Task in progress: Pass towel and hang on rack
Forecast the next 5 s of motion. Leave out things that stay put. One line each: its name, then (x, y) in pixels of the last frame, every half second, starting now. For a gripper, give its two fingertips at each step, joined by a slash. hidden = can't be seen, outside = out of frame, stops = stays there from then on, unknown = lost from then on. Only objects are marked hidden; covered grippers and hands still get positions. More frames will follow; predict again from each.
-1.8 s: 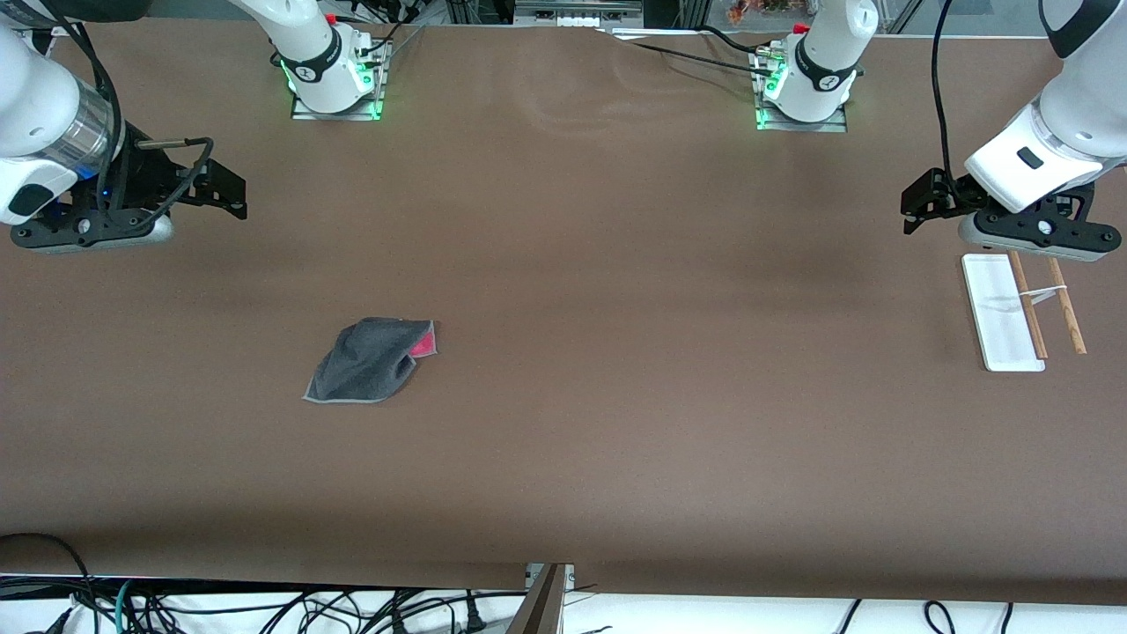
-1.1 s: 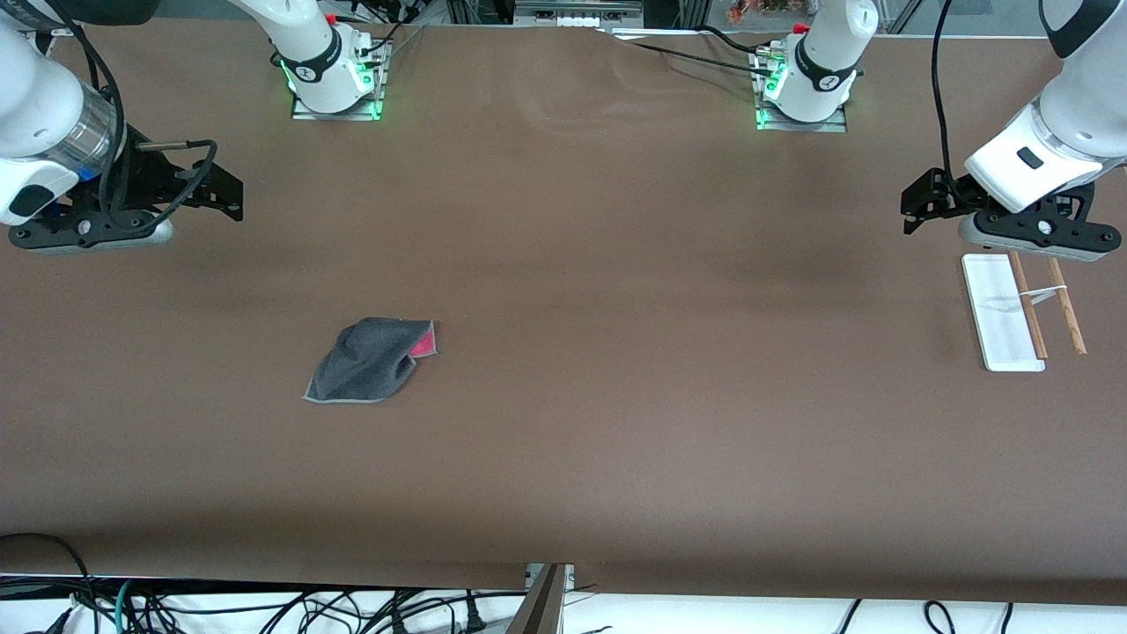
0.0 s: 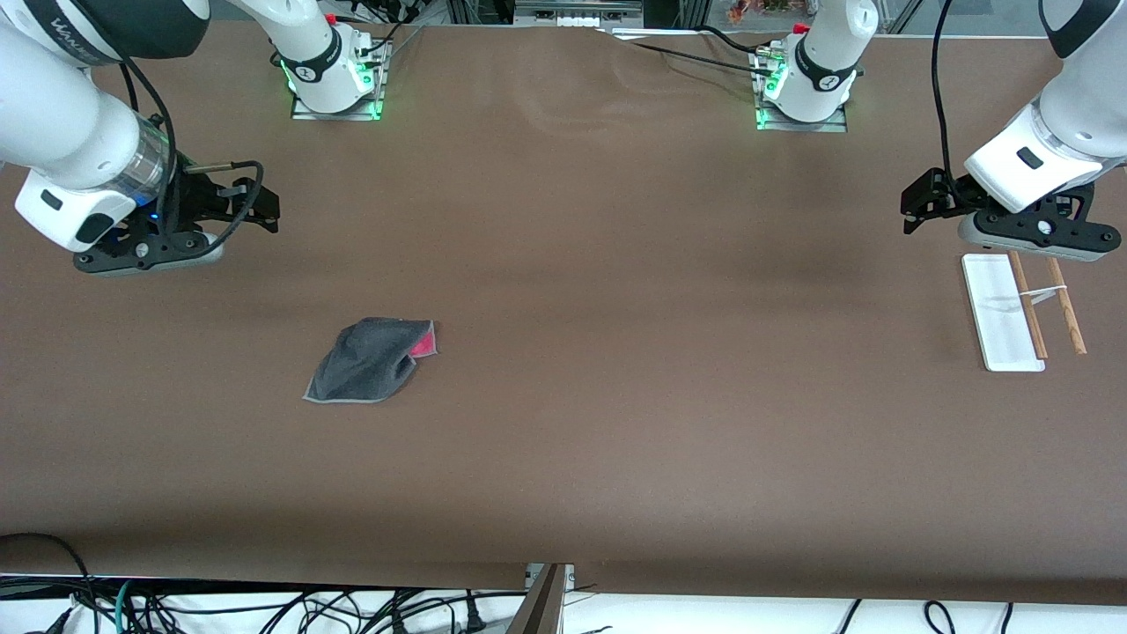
gray and pink towel: (372, 359) (372, 359) (372, 359) (372, 359) (372, 359) (372, 359) (372, 359) (372, 359) (374, 360) (384, 361) (450, 346)
robot's right gripper: (204, 236)/(272, 227) (225, 255)/(291, 248) (319, 316)/(375, 321) (403, 335)/(448, 350) (413, 344)/(453, 359) (421, 346)/(451, 357) (423, 346)/(448, 355) (420, 349)/(442, 357) (426, 353)/(435, 356) (435, 351)/(436, 351) (475, 314)/(476, 315)

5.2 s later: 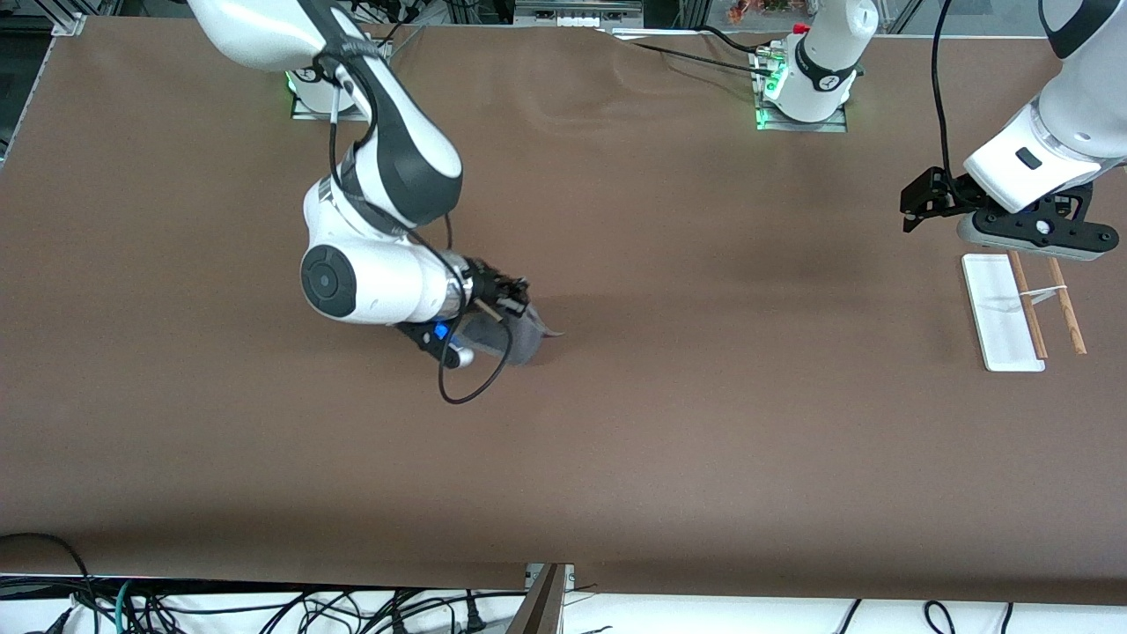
gray and pink towel: (504, 333) (608, 272) (645, 242) (669, 234) (694, 225) (701, 219) (706, 220) (704, 218) (709, 236) (733, 309) (797, 318)
robot's left gripper: (909, 225)/(980, 237) (908, 224)/(980, 237) (869, 210)/(931, 228) (837, 208)/(884, 245) (801, 227)/(817, 277) (753, 233)/(750, 285) (725, 229)/(718, 279) (708, 241)/(705, 260) (708, 251)/(708, 252) (727, 266)/(726, 267) (817, 280)/(817, 281)
robot's right gripper: (522, 287)/(523, 288) (602, 229)/(603, 230) (684, 188)/(685, 189) (720, 170)/(721, 171) (729, 167)/(730, 168) (730, 165)/(731, 167) (731, 165)/(731, 166) (731, 165)/(731, 166) (729, 161)/(733, 171) (694, 168)/(707, 226) (596, 190)/(610, 260)

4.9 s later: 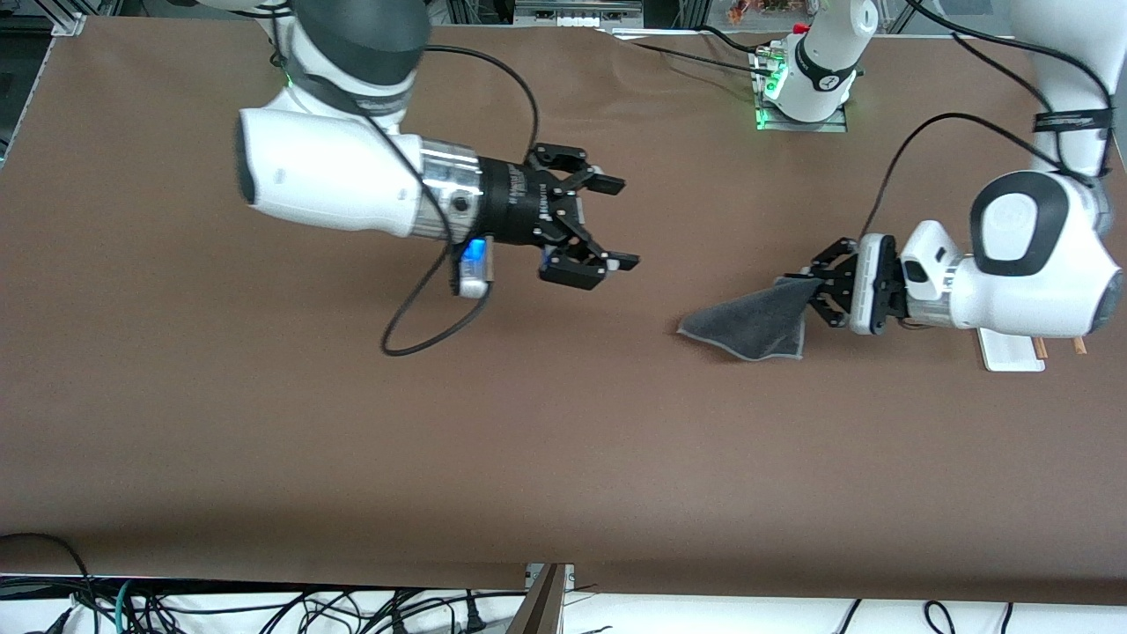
gray and pink towel: (757, 321) (920, 309) (1003, 293) (1032, 282) stops
robot's left gripper: (785, 278)/(785, 279) (945, 270)/(945, 271) (1063, 245)/(1063, 246) (1121, 239)/(1121, 240) (1110, 264)/(1110, 265) (1102, 277)/(1103, 278) (1092, 273)/(1097, 287) (1120, 266)/outside outside (1092, 252)/outside (985, 257)/(1044, 289)
robot's right gripper: (624, 190)/(637, 260) (482, 171)/(508, 229) (300, 165)/(346, 185) (160, 193)/(226, 196) (165, 239)/(230, 241) (150, 244)/(215, 248) (144, 238)/(210, 242) (145, 226)/(214, 226) (146, 222)/(215, 218) stops

